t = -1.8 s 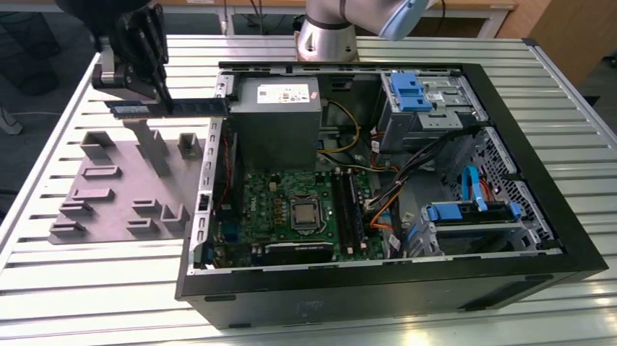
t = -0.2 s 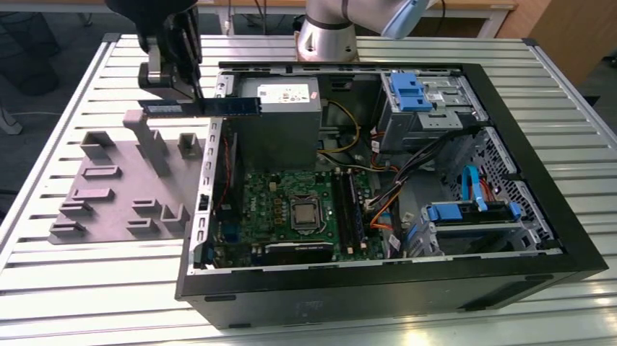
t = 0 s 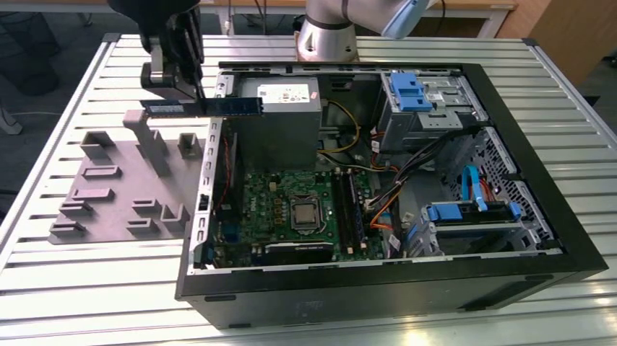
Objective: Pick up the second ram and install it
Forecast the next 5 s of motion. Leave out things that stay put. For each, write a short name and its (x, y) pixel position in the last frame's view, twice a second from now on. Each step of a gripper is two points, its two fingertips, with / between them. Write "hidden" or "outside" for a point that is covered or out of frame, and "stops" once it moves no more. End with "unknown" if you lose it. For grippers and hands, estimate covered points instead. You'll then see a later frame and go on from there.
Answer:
blue RAM stick: (202, 107) (212, 107) (221, 107) (229, 107) (239, 107) (248, 107) (257, 106) (267, 106) (279, 106) (291, 106) (302, 106)
gripper: (201, 117)/(200, 120) (210, 117)/(209, 120) (218, 117)/(218, 120) (226, 117)/(226, 120) (234, 117)/(234, 120) (243, 117)/(242, 120) (252, 117)/(252, 120) (262, 117)/(262, 119) (273, 117)/(273, 119) (284, 117)/(284, 119) (295, 116)/(295, 119)

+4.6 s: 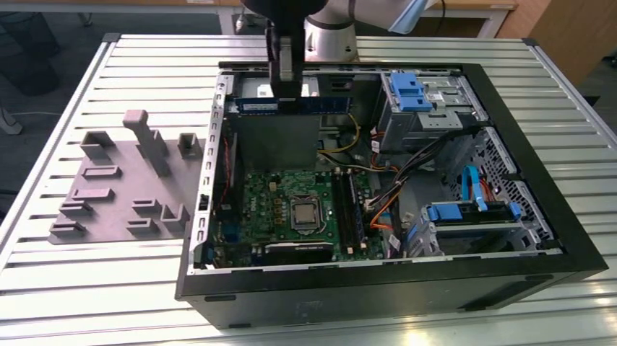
blue RAM stick: (293, 106) (305, 106) (317, 106) (328, 106) (342, 105) (354, 105) (357, 105) (360, 105) stops
gripper: (286, 117)/(286, 119) (298, 116)/(298, 119) (309, 116)/(310, 119) (322, 116)/(322, 119) (337, 116)/(337, 118) (346, 116)/(347, 118) (349, 116)/(349, 118) (351, 116)/(352, 118) (354, 116)/(354, 118) stops

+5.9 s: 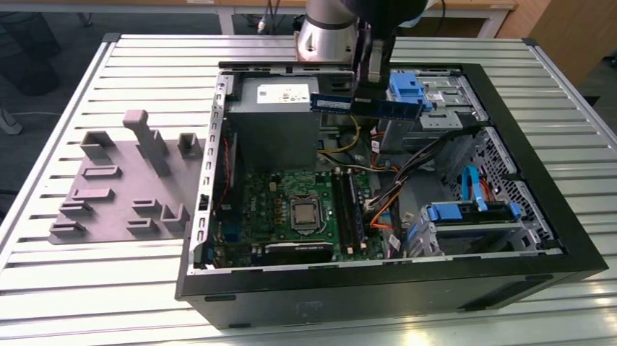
blue RAM stick: (365, 107) (366, 108) (366, 109) (366, 111) (366, 112) (365, 114) (365, 116) (365, 118) (364, 120) stops

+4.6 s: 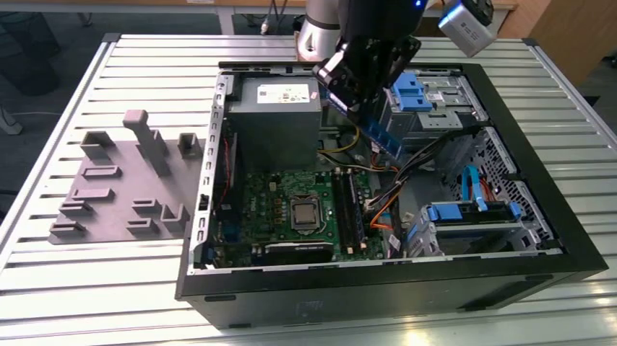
blue RAM stick: (363, 122) (363, 124) (362, 126) (362, 128) (361, 131) (360, 133) (359, 136) (359, 139) (360, 141) stops
gripper: (357, 127)/(355, 129) (357, 128)/(354, 130) (357, 130)/(354, 131) (356, 131)/(353, 132) (356, 133)/(353, 133) (356, 134)/(353, 134) (355, 136)/(352, 136) (356, 138)/(353, 138) (357, 142)/(353, 142) stops

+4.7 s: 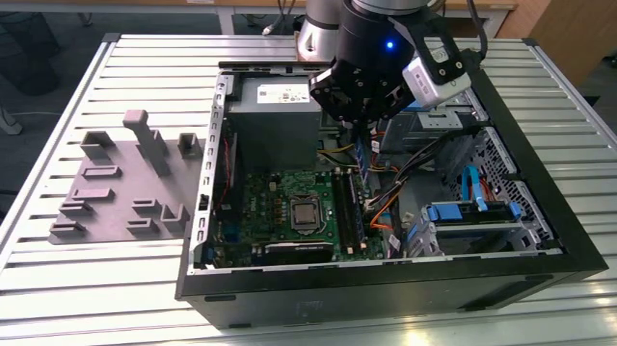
blue RAM stick: (360, 145) (359, 146) (359, 147) (358, 150) (356, 156) (355, 162) (355, 164) (355, 165) (354, 167) (353, 169) (352, 173)
gripper: (356, 146)/(353, 146) (356, 146)/(353, 146) (356, 146)/(353, 146) (355, 149)/(352, 149) (353, 153)/(350, 153) (352, 157)/(349, 157) (352, 159)/(349, 159) (352, 159)/(349, 159) (352, 159)/(349, 159) (351, 162)/(348, 162) (350, 165)/(347, 166)

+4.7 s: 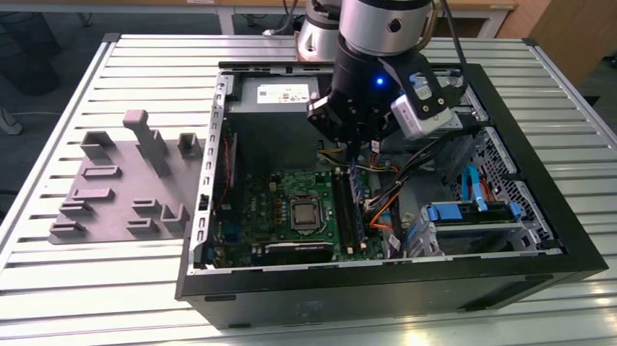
blue RAM stick: (353, 170) (352, 175) (352, 180) (351, 185) (350, 189) (349, 193) (348, 196) (348, 198) (347, 200) stops
gripper: (351, 163)/(348, 163) (350, 167)/(347, 167) (349, 172)/(346, 172) (348, 177)/(345, 177) (347, 181)/(344, 181) (346, 185)/(343, 185) (345, 188)/(342, 188) (344, 191)/(341, 191) stops

